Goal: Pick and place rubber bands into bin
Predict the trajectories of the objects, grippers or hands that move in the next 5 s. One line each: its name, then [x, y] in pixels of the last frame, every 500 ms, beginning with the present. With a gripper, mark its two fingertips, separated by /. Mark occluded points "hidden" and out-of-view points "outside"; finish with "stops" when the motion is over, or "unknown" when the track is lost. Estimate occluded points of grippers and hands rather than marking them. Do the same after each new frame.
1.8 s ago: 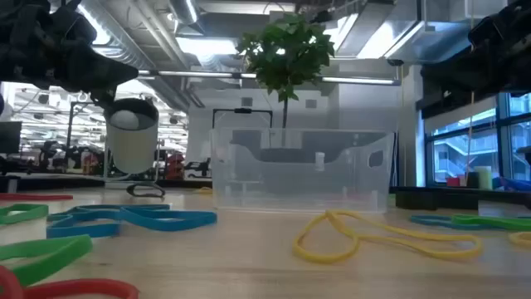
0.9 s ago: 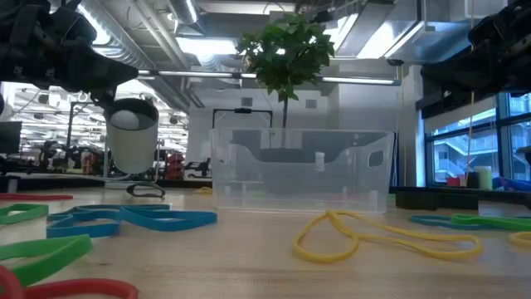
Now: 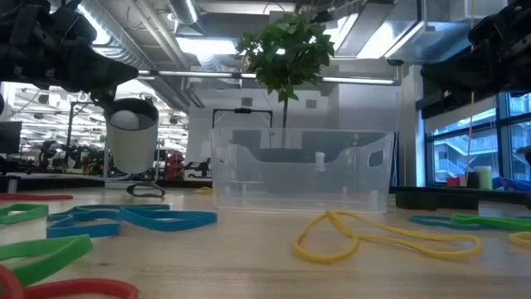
robot's left gripper: [137, 74]/[136, 73] [137, 74]/[136, 73] [137, 74]/[136, 73] [141, 76]/[141, 76] [145, 72]/[145, 72] [138, 15]/[138, 15] [177, 14]/[177, 14] [111, 93]/[111, 92] [59, 139]/[61, 139] [14, 196]/[9, 201] [18, 202]/[17, 202]

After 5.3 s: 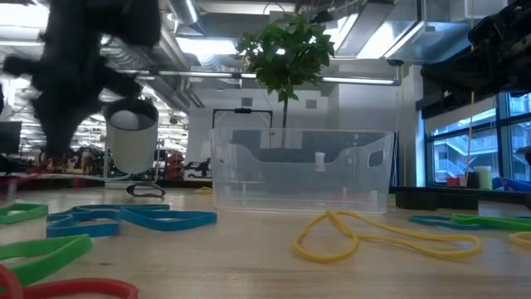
red rubber band: [40, 177] [173, 73] [320, 126] [303, 192] [299, 202] stops
wide black rubber band: [455, 200] [455, 200] [455, 200] [455, 200] [455, 200] [455, 200] [455, 200] [455, 200] [455, 200] [431, 179] [370, 126]
robot's left gripper: [58, 159]/[58, 159] [197, 46]/[198, 46] [309, 104]/[309, 104] [300, 157]/[305, 156] [298, 93]/[308, 86] [266, 14]/[266, 14] [200, 75]/[200, 75] [159, 92]/[159, 92] [147, 91]/[147, 91] stops
robot's right gripper: [423, 70]/[422, 72] [423, 71]/[422, 72] [423, 70]/[422, 72] [423, 70]/[422, 72] [423, 70]/[422, 72] [423, 70]/[422, 72] [420, 65]/[420, 66] [402, 97]/[402, 97] [451, 171]/[456, 170] [467, 216]/[472, 215] [431, 132]/[431, 132]

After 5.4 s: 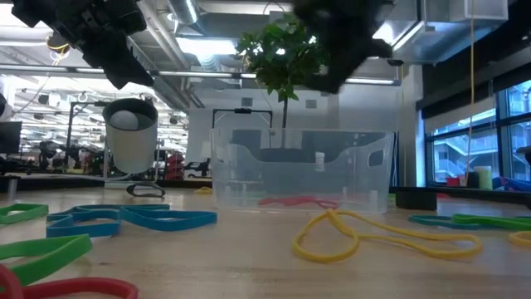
wide black rubber band: [321, 83] [291, 162] [290, 191] stops
robot's left gripper: [152, 83]/[152, 83] [152, 84]/[152, 83] [152, 84]/[152, 83] [152, 84]/[152, 84] [161, 69]/[161, 69] [136, 68]/[136, 67] outside outside outside outside outside
robot's right gripper: [327, 94]/[327, 94] [298, 158]/[300, 158] [290, 161]/[301, 162] [315, 81]/[316, 82] [401, 92]/[401, 93] [422, 114]/[422, 114] [429, 121]/[429, 122] stops

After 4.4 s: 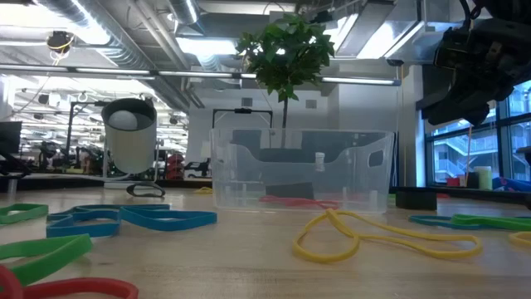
yellow rubber band: hidden hidden hidden hidden hidden hidden [293, 94] [308, 158] [322, 188] [326, 197] [326, 197]
robot's left gripper: outside outside outside outside [3, 11]/[3, 11] [207, 11]/[207, 11] [301, 57]/[301, 57] [307, 144]/[307, 144] [312, 169]/[316, 168] [297, 78]/[299, 75] [221, 70]/[221, 70]
robot's right gripper: [430, 121]/[430, 122] [433, 122]/[433, 122] [433, 122]/[433, 123] [433, 122]/[433, 122] [433, 122]/[432, 122] [428, 119]/[428, 120] [428, 120]/[428, 121] [429, 122]/[429, 123] [431, 124]/[431, 125] [432, 125]/[432, 126] [428, 96]/[428, 96]

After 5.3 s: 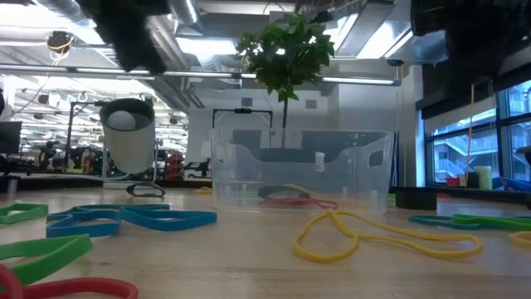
green rubber band: [496, 222] [496, 222] [496, 222] [503, 133] [400, 145] [297, 157] [302, 194] stops
small black rubber band: [146, 191] [146, 191] [146, 191] [146, 191] [146, 191] [146, 191] [146, 191] [146, 191] [146, 191] [146, 191] [152, 173]
robot's left gripper: [164, 71]/[164, 71] [141, 67]/[141, 67] [133, 64]/[133, 64] [131, 62]/[131, 62] [131, 62]/[131, 62] [132, 61]/[132, 61] [133, 62]/[132, 62] [135, 61]/[134, 61] [154, 57]/[153, 55] [162, 107]/[165, 102] [140, 175]/[140, 178]
robot's right gripper: [454, 98]/[454, 99] [520, 179]/[526, 181] outside outside [338, 57]/[338, 57] [300, 147]/[301, 147] [304, 149]/[318, 152] [321, 63]/[328, 70] [425, 69]/[425, 71] [473, 128]/[473, 130] [474, 130]/[474, 132]

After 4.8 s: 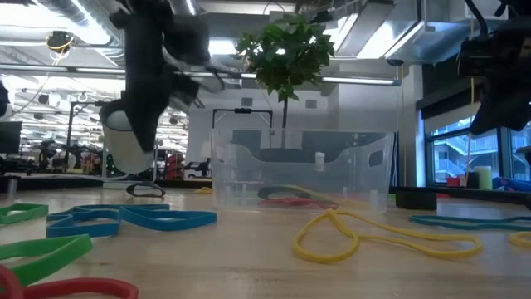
small black rubber band: [146, 191] [161, 147] [175, 102] [190, 58] [254, 89] [257, 157] [253, 189] stops
robot's left gripper: [147, 155]/[148, 154] [145, 196]/[147, 198] [139, 189]/[139, 189] [196, 68]/[196, 68] [263, 96]/[264, 96] [260, 148]/[264, 147] [259, 107]/[268, 99] [196, 68]/[196, 68] [120, 140]/[120, 140] [128, 140]/[128, 140] [128, 140]/[128, 140]
robot's right gripper: [474, 130]/[474, 132] [474, 131]/[474, 132] [474, 131]/[474, 132] [474, 130]/[473, 132] [473, 130]/[473, 132] [473, 129]/[472, 131] [472, 128]/[471, 130] [455, 117]/[455, 118] [384, 94]/[384, 94] [341, 141]/[343, 141] [341, 186]/[352, 186]

